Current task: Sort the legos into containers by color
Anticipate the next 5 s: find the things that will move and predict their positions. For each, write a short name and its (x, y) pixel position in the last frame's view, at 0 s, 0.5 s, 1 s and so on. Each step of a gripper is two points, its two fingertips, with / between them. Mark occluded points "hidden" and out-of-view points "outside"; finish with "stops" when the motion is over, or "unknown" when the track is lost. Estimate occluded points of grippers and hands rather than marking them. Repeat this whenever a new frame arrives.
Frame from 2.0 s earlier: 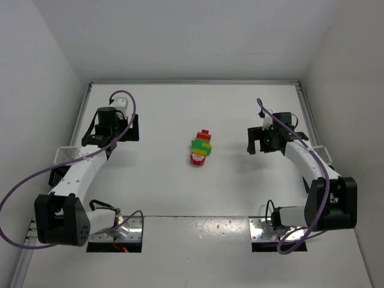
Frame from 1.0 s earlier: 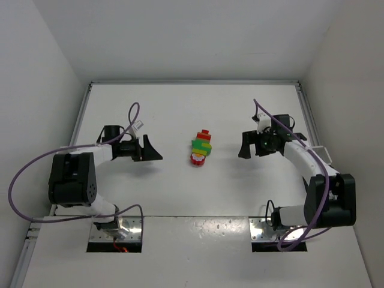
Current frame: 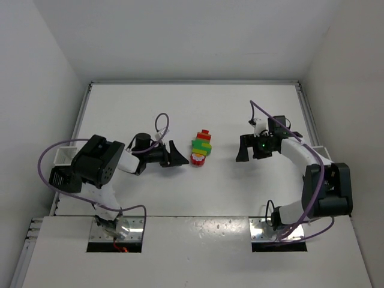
red rounded flower brick: (198, 159) (199, 158) (203, 156) (206, 156) (203, 160) (197, 162) (192, 161) (191, 165) (193, 170) (196, 167) (198, 166)
small lime brick: (203, 154) (204, 153) (207, 151) (210, 150) (208, 155) (203, 158) (199, 160) (198, 166) (200, 173) (204, 170) (206, 169)
small lime brick: (196, 152) (197, 151) (200, 149) (203, 149) (202, 152) (197, 153) (195, 153) (196, 159) (199, 166) (203, 163) (205, 161)
long green brick: (205, 150) (206, 149) (209, 147) (211, 146) (210, 151) (206, 155) (203, 157) (202, 164) (205, 171) (209, 168) (211, 167)
long lime brick: (206, 146) (207, 145) (210, 143) (213, 143) (212, 147) (209, 151) (207, 155) (206, 163) (209, 171) (213, 168) (215, 167)
small green brick: (196, 148) (198, 147) (201, 145) (203, 145) (203, 147) (200, 149) (198, 150) (200, 157) (204, 165) (208, 161) (210, 160)
long green brick: (197, 144) (198, 143) (200, 141) (202, 141) (202, 143) (201, 145) (202, 147) (205, 155) (209, 164) (212, 160) (214, 159)
red and green brick stack: (203, 137) (204, 137) (206, 135) (208, 134) (209, 137) (208, 141) (210, 145) (215, 156) (219, 166) (223, 163) (225, 161)
robot's left gripper: (182, 164)/(189, 162) (193, 161)/(197, 158) (197, 158)/(201, 155) (201, 158)/(203, 156) (196, 164)/(199, 163) (191, 159)/(194, 160) (188, 155)/(191, 159) (188, 161)/(190, 167) (193, 164)/(193, 170) (196, 162)/(196, 169) (197, 162)/(198, 168)
robot's right gripper: (236, 160)/(252, 157) (236, 161)/(251, 159) (235, 163)/(250, 161) (235, 163)/(250, 161) (232, 161)/(245, 159) (230, 157)/(242, 154) (236, 156)/(247, 142) (232, 154)/(238, 136) (225, 164)/(223, 146) (219, 168)/(215, 150) (212, 167)/(210, 153)

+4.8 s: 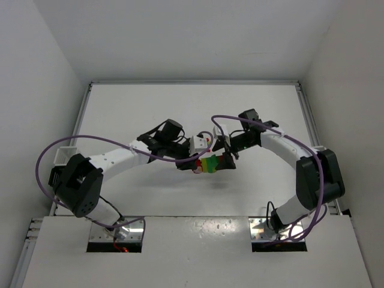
red rounded flower brick: (197, 166) (200, 166) (198, 168) (180, 190) (163, 207) stops
small lime brick: (205, 169) (208, 168) (207, 168) (206, 166) (214, 166) (210, 168) (205, 169) (199, 171) (199, 172) (192, 172) (186, 180)
small lime brick: (204, 162) (206, 161) (206, 161) (206, 158) (214, 158) (210, 160) (205, 161) (200, 162) (199, 164) (202, 166) (202, 166)
long green brick: (210, 167) (212, 166) (212, 167) (211, 166) (219, 167) (215, 169) (210, 170) (205, 171) (204, 172) (206, 170) (207, 168)
long lime brick: (214, 167) (217, 166) (217, 167) (216, 166) (224, 167) (219, 169) (215, 170) (210, 171) (209, 172) (211, 170) (212, 168)
small green brick: (209, 160) (211, 159) (211, 159) (211, 157) (219, 158) (215, 160) (210, 160) (205, 161) (204, 162) (206, 161) (207, 159)
long green brick: (214, 159) (215, 158) (216, 158) (216, 156) (224, 157) (220, 159) (215, 159) (210, 160) (209, 161) (211, 160) (212, 157)
red and green brick stack: (224, 161) (227, 160) (226, 162) (226, 161) (234, 164) (230, 166) (225, 166) (220, 166) (220, 166) (222, 165) (223, 163)
robot's left gripper: (197, 161)/(197, 168) (199, 160)/(200, 166) (198, 161)/(200, 167) (200, 161)/(201, 167) (178, 173)/(180, 188) (185, 162)/(190, 175) (195, 151)/(199, 162) (199, 156)/(200, 168) (199, 161)/(200, 166) (196, 163)/(196, 168) (188, 166)/(191, 178)
robot's right gripper: (215, 168)/(212, 151) (211, 164)/(210, 157) (210, 164)/(210, 159) (209, 162)/(209, 156) (218, 163)/(219, 158) (213, 166)/(213, 161) (205, 171)/(205, 166) (203, 167)/(202, 161) (203, 167)/(202, 162) (205, 168)/(204, 163) (207, 164)/(207, 159)

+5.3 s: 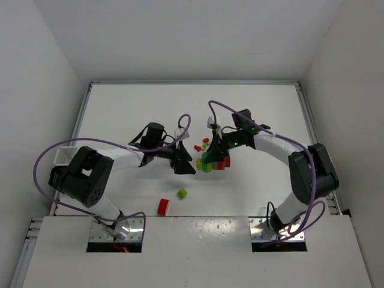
small lime brick: (182, 193) (178, 199) (176, 202) stops
small lime brick: (200, 164) (197, 163) (195, 165) (192, 164) (189, 160) (187, 158) (186, 161) (188, 166) (190, 166) (187, 163) (187, 177)
long green brick: (205, 166) (202, 166) (200, 168) (197, 166) (194, 161) (191, 159) (191, 162) (193, 168) (197, 169) stops
long lime brick: (209, 166) (206, 166) (204, 168) (202, 166) (198, 161) (196, 159) (196, 162) (198, 168) (202, 169) stops
small green brick: (205, 157) (203, 156) (204, 157) (212, 150) (220, 140) (223, 135) stops
long green brick: (210, 155) (207, 155) (209, 156) (216, 149) (223, 140) (226, 136) stops
red and green brick stack: (221, 162) (218, 162) (219, 163) (224, 157) (228, 149) stops
robot's left gripper: (192, 160)/(196, 172) (196, 157)/(198, 168) (197, 163)/(197, 168) (192, 165)/(193, 170) (190, 160)/(191, 165) (187, 156)/(188, 161) (185, 160)/(186, 165) (191, 167)/(191, 172) (193, 165)/(194, 170) (187, 161)/(188, 166) (185, 163)/(188, 173)
robot's right gripper: (204, 161)/(205, 156) (201, 160)/(201, 156) (202, 159)/(202, 155) (213, 160)/(215, 156) (218, 136)/(222, 133) (215, 136)/(228, 130) (208, 148)/(213, 136) (206, 174)/(204, 160) (199, 167)/(198, 163) stops

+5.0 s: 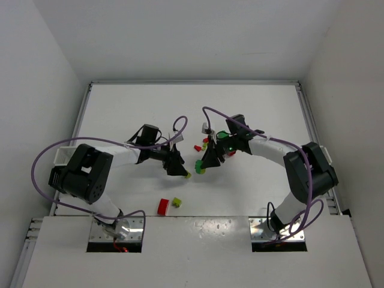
small lime brick: (187, 174) (186, 193) (187, 199) stops
long green brick: (198, 167) (197, 168) (195, 169) (192, 169) (185, 170) (177, 177) stops
long lime brick: (202, 167) (201, 169) (200, 170) (202, 171) (210, 173) (214, 177) stops
small green brick: (222, 136) (222, 136) (222, 136) (222, 136) (222, 136) (222, 136) (222, 136) (215, 141) (204, 151) (203, 157) (202, 156)
long green brick: (225, 136) (225, 136) (225, 136) (225, 136) (225, 136) (225, 136) (225, 136) (218, 141) (209, 151) (207, 158) (207, 157)
red and green brick stack: (229, 147) (229, 147) (229, 147) (229, 147) (229, 147) (229, 147) (229, 147) (224, 151) (217, 159) (215, 166) (214, 166)
robot's left gripper: (184, 163)/(188, 174) (192, 160)/(194, 172) (197, 164)/(197, 168) (190, 159)/(191, 163) (185, 156)/(190, 165) (185, 140)/(194, 151) (182, 133)/(194, 144) (180, 135)/(190, 147) (190, 147)/(192, 160) (199, 151)/(199, 163) (202, 156)/(202, 163)
robot's right gripper: (201, 166)/(201, 162) (199, 167)/(199, 163) (198, 168)/(198, 164) (201, 168)/(202, 165) (202, 167)/(206, 159) (213, 148)/(222, 140) (224, 147)/(238, 138) (223, 149)/(228, 145) (213, 166)/(213, 161) stops

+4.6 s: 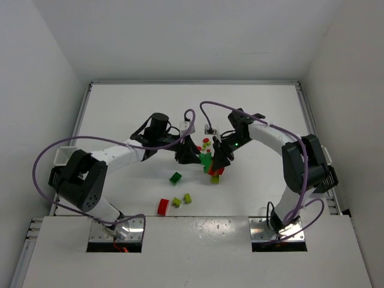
small green brick: (202, 158) (202, 155) (202, 157) (194, 158) (189, 159) (189, 161) (189, 162) (189, 161) (189, 160) (190, 161) (191, 163)
long green brick: (207, 159) (206, 156) (207, 158) (199, 159) (194, 161) (194, 163) (194, 164) (194, 162) (194, 161) (196, 163) (196, 165)
red and green brick stack: (214, 167) (214, 165) (214, 167) (215, 170) (215, 170) (214, 171) (217, 163) (221, 155) stops
robot's left gripper: (201, 154)/(201, 162) (202, 159)/(203, 164) (203, 155)/(203, 164) (200, 156)/(201, 161) (190, 158)/(190, 163) (190, 161)/(190, 165) (189, 162)/(190, 166) (190, 159)/(190, 164) (190, 159)/(191, 163) (192, 161)/(192, 166) (193, 163)/(193, 168)
robot's right gripper: (212, 169)/(212, 165) (211, 167)/(211, 162) (212, 169)/(212, 165) (212, 170)/(212, 166) (213, 173)/(213, 169) (212, 175)/(213, 171) (212, 163)/(214, 158) (223, 156)/(226, 151) (220, 160)/(227, 149) (204, 167)/(205, 155) (197, 171)/(198, 160)

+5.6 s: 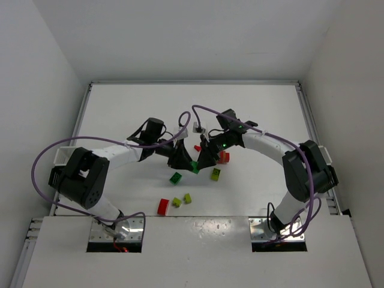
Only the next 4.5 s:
small green brick: (192, 165) (184, 160) (183, 164) (187, 166) stops
red and green brick stack: (221, 157) (221, 157) (221, 157) (221, 157) (221, 157) (221, 157) (220, 157) (215, 151) (209, 151) (205, 154)
robot's left gripper: (193, 164)/(193, 168) (183, 156)/(184, 160) (182, 158)/(184, 164) (193, 154)/(196, 164) (212, 137)/(214, 154) (217, 148)/(218, 164) (220, 151)/(220, 157) (214, 147)/(214, 153) (203, 150)/(204, 154) (203, 151)/(204, 156)
robot's right gripper: (197, 168)/(197, 163) (200, 171)/(201, 166) (202, 167)/(204, 159) (218, 156)/(224, 148) (235, 154)/(242, 149) (241, 156)/(247, 152) (240, 155)/(246, 150) (228, 158)/(230, 150) (216, 162)/(216, 153) (208, 158)/(208, 153)

